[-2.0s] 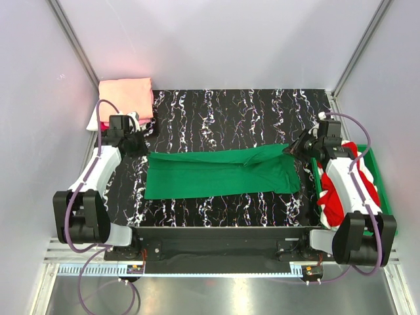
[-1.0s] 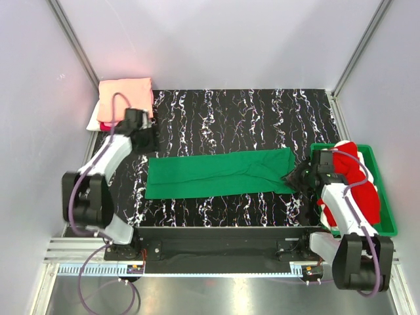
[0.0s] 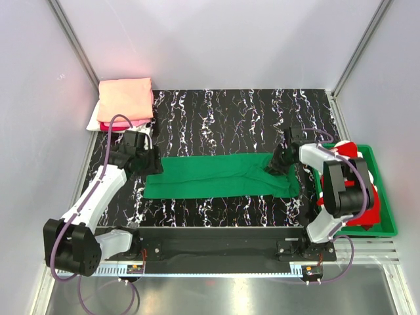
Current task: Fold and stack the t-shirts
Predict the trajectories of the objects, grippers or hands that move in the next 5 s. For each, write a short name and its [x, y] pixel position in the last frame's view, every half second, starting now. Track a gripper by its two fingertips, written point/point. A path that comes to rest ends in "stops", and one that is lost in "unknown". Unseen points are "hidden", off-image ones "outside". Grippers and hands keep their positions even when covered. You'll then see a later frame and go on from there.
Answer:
robot's left gripper: [149, 171]/[162, 170] [147, 171]/[160, 170] [147, 171]/[160, 170] [147, 170]/[160, 169] [147, 170]/[160, 169] [146, 170]/[159, 169] [146, 170]/[159, 169] [146, 170]/[159, 169] [146, 170]/[160, 169] [160, 172]/[174, 171] [167, 178]/[181, 176]
robot's right gripper: [264, 170]/[268, 173] [265, 183]/[269, 185] [255, 162]/[267, 169] [249, 167]/[259, 172] [253, 174]/[253, 174] [241, 192]/[250, 195] [247, 169]/[250, 169] [260, 184]/[260, 184] [266, 193]/[267, 193] [265, 179]/[267, 180] [250, 134]/[254, 136]

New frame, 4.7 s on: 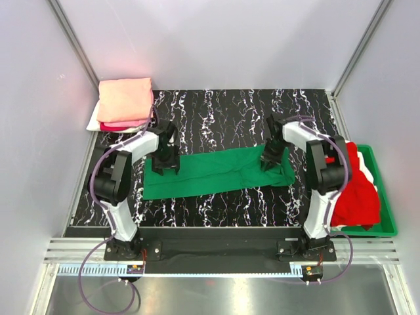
green t-shirt: [219, 172] [221, 166] [224, 160] [225, 157] [225, 157] [225, 157] [225, 157] [225, 157] [225, 159] [224, 152] [223, 145]
robot's left gripper: [162, 174]/[176, 173] [182, 193]/[195, 190] [229, 216]/[243, 213] [198, 194]/[216, 192] [188, 206]/[204, 204] [195, 208]/[209, 205] [195, 212]/[208, 209] [202, 213]/[206, 212] [208, 218]/[208, 218] [208, 198]/[208, 198] [202, 170]/[202, 170]
robot's right gripper: [262, 169]/[265, 170] [238, 120]/[244, 124] [218, 105]/[223, 112] [225, 92]/[233, 102] [247, 109]/[259, 118] [254, 208]/[266, 216] [246, 209]/[252, 214] [246, 212]/[248, 214] [252, 215]/[252, 215] [251, 191]/[251, 191] [249, 160]/[249, 160]

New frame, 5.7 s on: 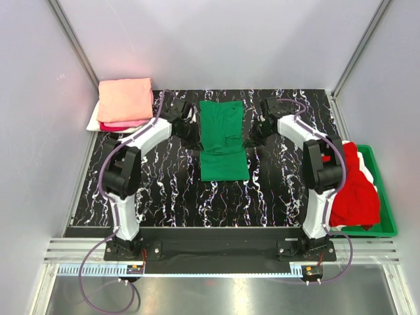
green t-shirt: [223, 141] [223, 140] [223, 140] [223, 140] [223, 140] [225, 147] [225, 169] [230, 173] stops
robot's left gripper: [203, 149]/[203, 149] [193, 129]/[204, 124] [188, 176]/[201, 171] [196, 185]/[208, 180] [205, 180]/[211, 177] [209, 183]/[209, 183] [213, 210]/[213, 210] [200, 177]/[200, 177] [216, 209]/[227, 209] [225, 210]/[237, 212] [229, 202]/[237, 205]
robot's right gripper: [244, 146]/[244, 146] [243, 121]/[252, 127] [250, 171]/[262, 179] [247, 172]/[255, 178] [246, 174]/[248, 176] [249, 179]/[249, 179] [259, 194]/[259, 194] [257, 169]/[257, 169] [259, 177]/[259, 177] stops

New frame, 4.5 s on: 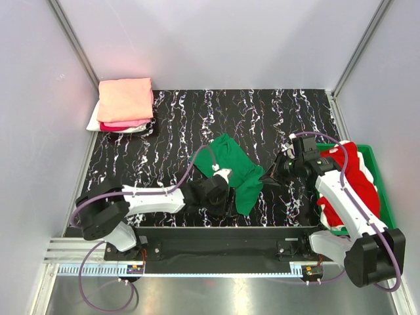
green t-shirt: [230, 173] [230, 173] [229, 172] [226, 170] [225, 166] [224, 157] [217, 140] [215, 137] [222, 133] [233, 132] [236, 130]
robot's left gripper: [225, 210]/[237, 212] [229, 202]/[237, 205] [229, 203]/[229, 203] [219, 192]/[219, 192] [206, 170]/[206, 170] [202, 156]/[202, 156] [196, 137]/[196, 137] [180, 135]/[197, 132] [183, 152]/[200, 147] [190, 154]/[205, 148] [200, 145]/[215, 140]
robot's right gripper: [260, 180]/[260, 180] [261, 179]/[261, 179] [262, 179]/[262, 179] [255, 179]/[255, 179] [246, 149]/[246, 149] [238, 134]/[238, 134] [225, 124]/[225, 124] [228, 127]/[228, 127] [231, 113]/[231, 113] [262, 130]/[262, 130] [258, 122]/[258, 122]

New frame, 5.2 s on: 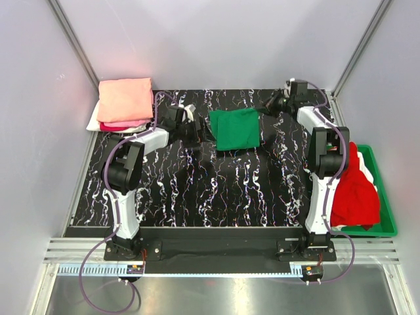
green t-shirt: [236, 129] [244, 117] [249, 119] [233, 155] [233, 190] [235, 190] [235, 190] [234, 186] [232, 182] [222, 179] [221, 175]
robot's left gripper: [200, 145]/[215, 140] [200, 145]/[215, 141] [198, 151]/[213, 147] [191, 163]/[206, 160] [189, 181]/[203, 180] [203, 188]/[214, 185] [208, 187]/[216, 185] [217, 182]/[217, 182] [211, 174]/[211, 174] [191, 170]/[191, 170] [184, 164]/[201, 159]
robot's right gripper: [255, 109]/[255, 109] [243, 101]/[247, 109] [248, 110]/[256, 122] [222, 158]/[233, 167] [229, 164]/[244, 174] [246, 158]/[259, 166] [244, 162]/[250, 166] [247, 164]/[247, 164] [247, 151]/[247, 151] [233, 152]/[233, 152] [230, 143]/[235, 146]

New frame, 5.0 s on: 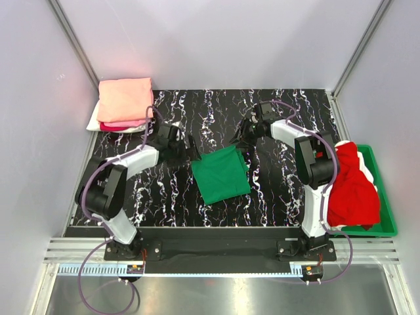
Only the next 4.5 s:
green t-shirt: [221, 175] [221, 175] [221, 175] [224, 173] [228, 172] [229, 173] [228, 175] [229, 174] [231, 174] [235, 172]
robot's left gripper: [183, 163]/[201, 159] [177, 158]/[196, 153] [174, 179]/[192, 175] [175, 178]/[193, 174] [176, 180]/[193, 175] [193, 159]/[210, 157] [193, 168]/[199, 165] [201, 169]/[212, 165] [211, 169]/[211, 169] [211, 169]/[211, 169]
robot's right gripper: [231, 143]/[236, 147] [231, 132]/[240, 136] [230, 155]/[240, 158] [235, 159]/[235, 159] [247, 160]/[247, 160] [247, 166]/[247, 166] [246, 165]/[246, 165] [245, 165]/[245, 165] [247, 164]/[247, 164] [258, 155]/[258, 155]

